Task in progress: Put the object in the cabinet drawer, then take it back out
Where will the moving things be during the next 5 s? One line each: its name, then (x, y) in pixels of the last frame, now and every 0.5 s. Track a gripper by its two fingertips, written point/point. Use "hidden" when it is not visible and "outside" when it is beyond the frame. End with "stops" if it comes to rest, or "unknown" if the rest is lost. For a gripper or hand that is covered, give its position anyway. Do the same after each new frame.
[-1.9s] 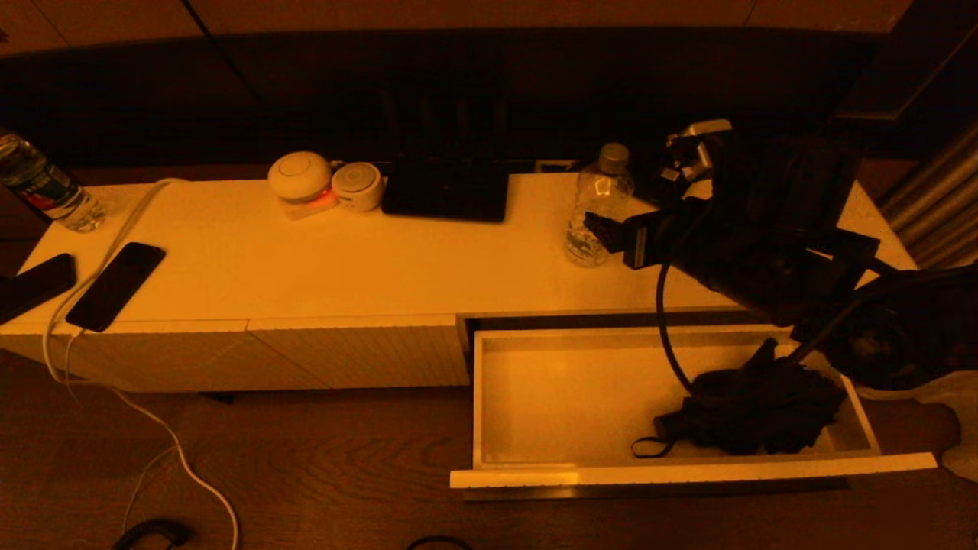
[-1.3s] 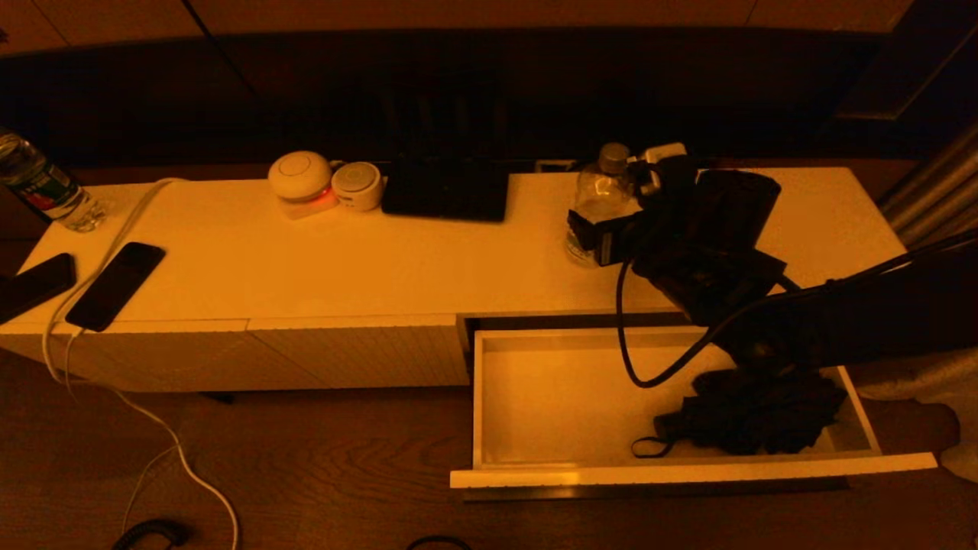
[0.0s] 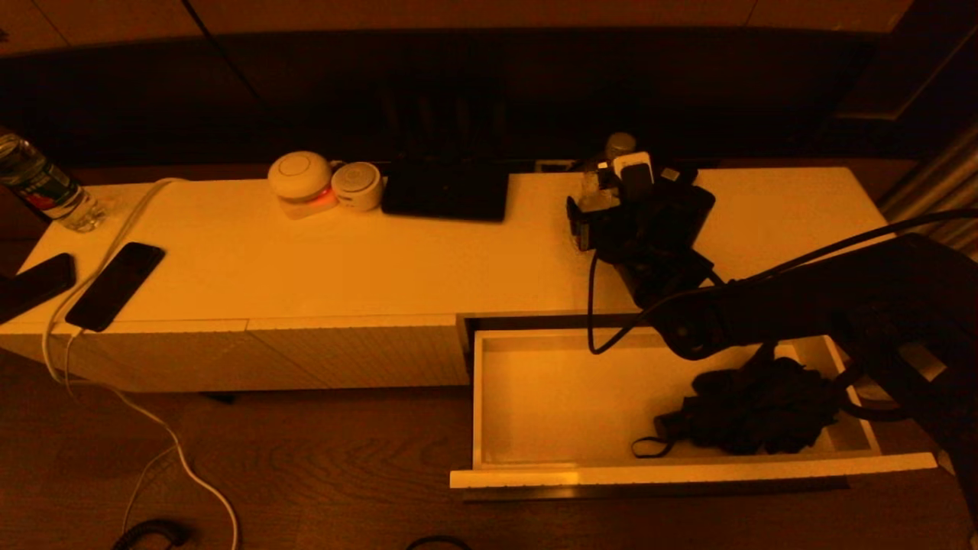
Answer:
clear plastic water bottle with white label: (604, 200) (611, 203) (615, 243) (622, 318) (641, 395) (643, 423) (621, 425) (612, 419) (609, 416) (604, 410) (584, 414)
robot's right gripper: (568, 198)/(625, 189) (581, 199)/(615, 192) (589, 254)/(620, 234) (627, 344)/(642, 306) (655, 419)/(655, 377) (671, 458)/(664, 416) (637, 457)/(629, 418) (626, 447)/(620, 409) (624, 440)/(618, 403) (618, 440)/(610, 385) (618, 440)/(610, 373)

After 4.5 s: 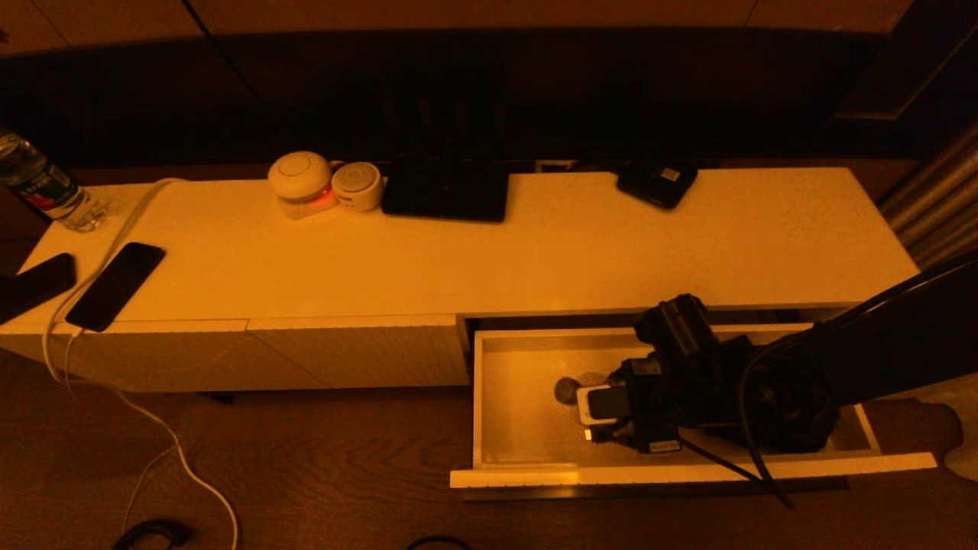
clear plastic water bottle with white label: (604, 409) (584, 414) (585, 419) (585, 419) (585, 419) (585, 419) (585, 419) (585, 418) (583, 395) (581, 361) (580, 334)
white cabinet drawer: (671, 409) (671, 409) (671, 409) (671, 409) (671, 409) (671, 409) (671, 409) (670, 408) (667, 389) (662, 360) (658, 334)
black folded umbrella: (753, 406) (753, 405) (752, 402) (752, 402) (752, 402) (752, 402) (752, 402) (751, 401) (746, 382) (738, 354) (730, 329)
robot's right gripper: (618, 440)/(610, 384) (618, 439)/(610, 372) (660, 408)/(657, 334) (738, 444)/(738, 439) outside outside outside/(734, 548) (706, 502)/(706, 500) (692, 464)/(692, 462) (671, 429)/(671, 427) (661, 393)/(661, 392)

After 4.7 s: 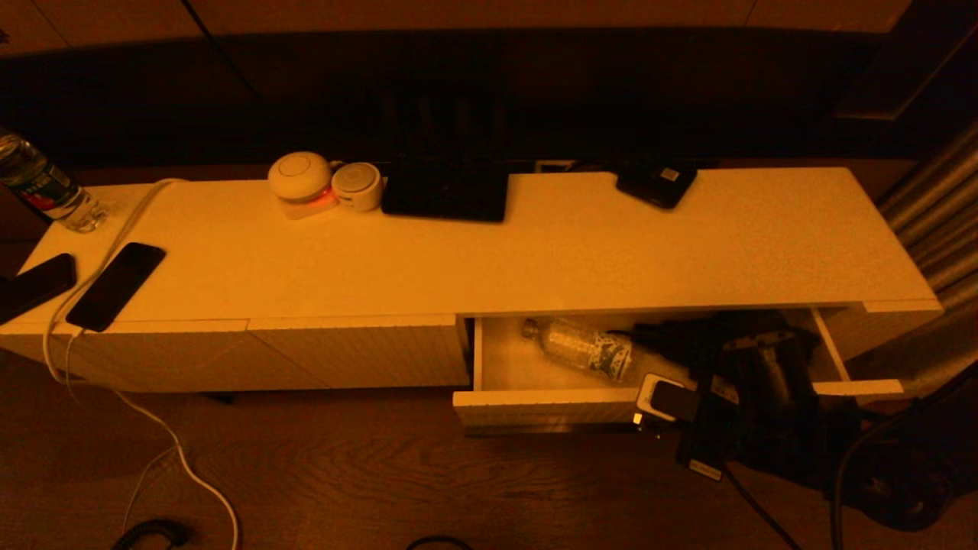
clear plastic water bottle with white label: (581, 347) (580, 322) (579, 301) hidden hidden hidden hidden hidden hidden hidden hidden
white cabinet drawer: (660, 347) (655, 323) (651, 301) (648, 290) stops
black folded umbrella: (733, 342) (728, 318) (723, 296) hidden hidden hidden hidden hidden hidden hidden hidden
robot's right gripper: (663, 413)/(664, 411) (657, 371)/(658, 370) (651, 348)/(652, 347) (645, 336)/(646, 334) (652, 338)/(653, 337) (723, 382)/(723, 381) (855, 506)/(855, 504) (840, 528)/(839, 525) (745, 490)/(744, 487) (713, 464)/(713, 462) (712, 483)/(712, 482)

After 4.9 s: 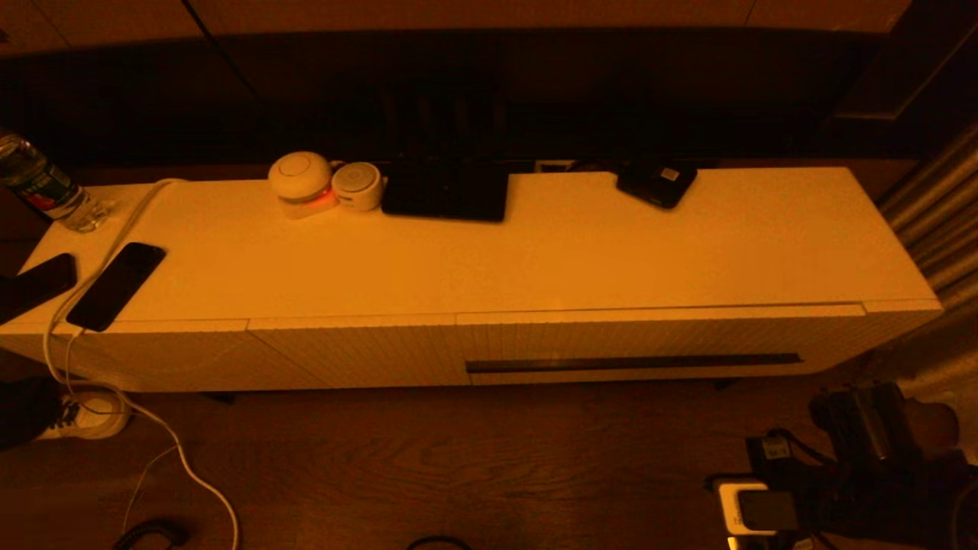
robot's right gripper: (710, 484)/(709, 482) (716, 494)/(711, 453) (718, 512)/(705, 444) (710, 498)/(695, 425) (700, 479)/(686, 407) (697, 465)/(685, 396) (691, 454)/(680, 387) (684, 441)/(675, 376) (679, 434)/(671, 370) (677, 429)/(671, 367) (674, 421)/(668, 361)

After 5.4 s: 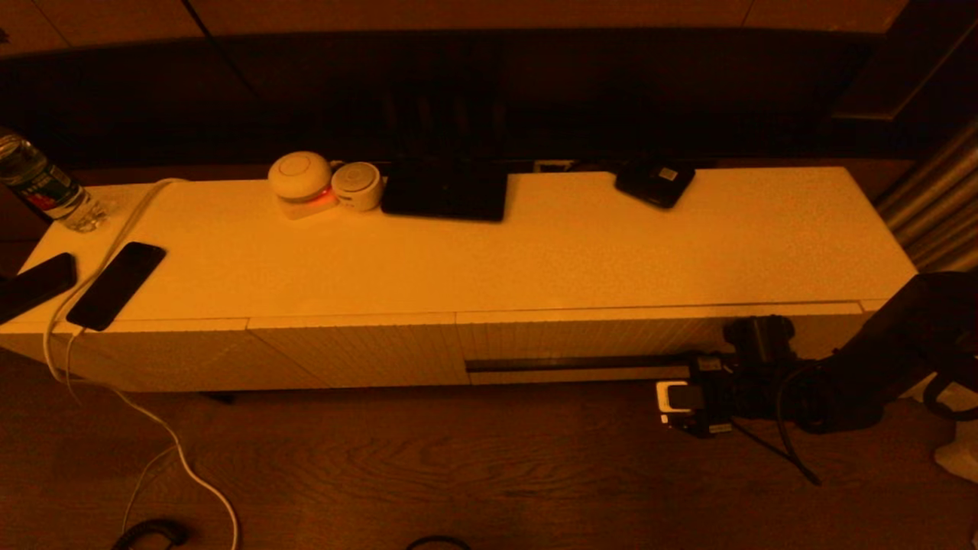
white cabinet drawer: (648, 287) (648, 287) (648, 287) (648, 287) (648, 287) (648, 287) (648, 287) (654, 314) (655, 320) stops
robot's right gripper: (671, 414)/(666, 354) (680, 429)/(673, 366) (681, 433)/(674, 370) (678, 427)/(672, 364) (672, 416)/(668, 355) (669, 418)/(665, 358) (671, 431)/(667, 371) (682, 470)/(673, 403) (699, 500)/(685, 426) (735, 507)/(724, 427) (818, 498)/(817, 480)

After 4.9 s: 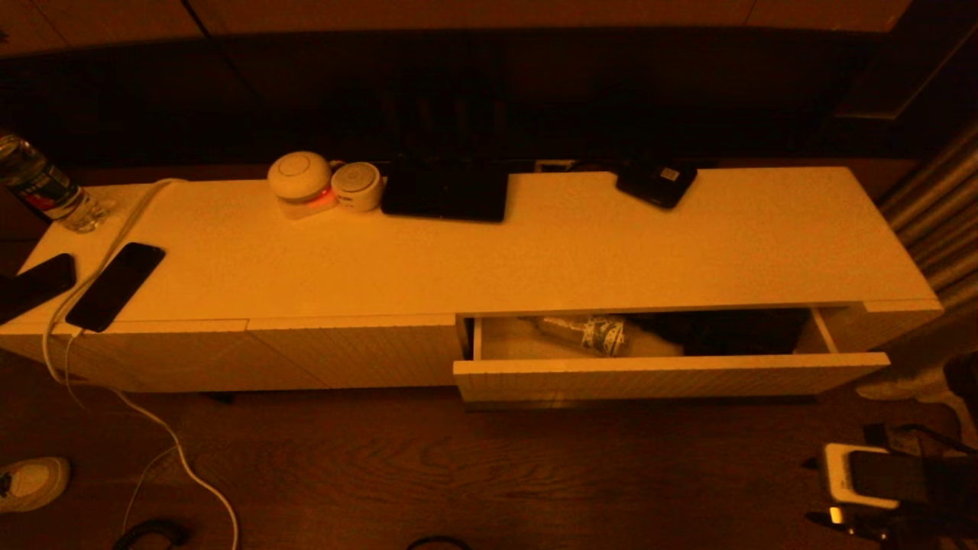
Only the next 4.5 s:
clear plastic water bottle with white label: (576, 324) (576, 324) (576, 324) (576, 324) (576, 324) (576, 324) (576, 324) (579, 341) (577, 374) (582, 400)
white cabinet drawer: (656, 324) (656, 324) (656, 324) (656, 324) (656, 324) (656, 324) (656, 324) (659, 342) (664, 366) (669, 394)
black folded umbrella: (729, 321) (729, 321) (729, 321) (729, 321) (729, 321) (729, 321) (729, 321) (734, 338) (741, 363) (749, 390)
robot's right gripper: (809, 510)/(806, 468) (808, 474)/(808, 472) (717, 400)/(718, 400) (687, 372)/(689, 372) (680, 349)/(681, 349) (673, 337)/(675, 337) (672, 349)/(674, 348) (677, 378)/(678, 378) (689, 421)/(690, 421) (707, 467)/(709, 466)

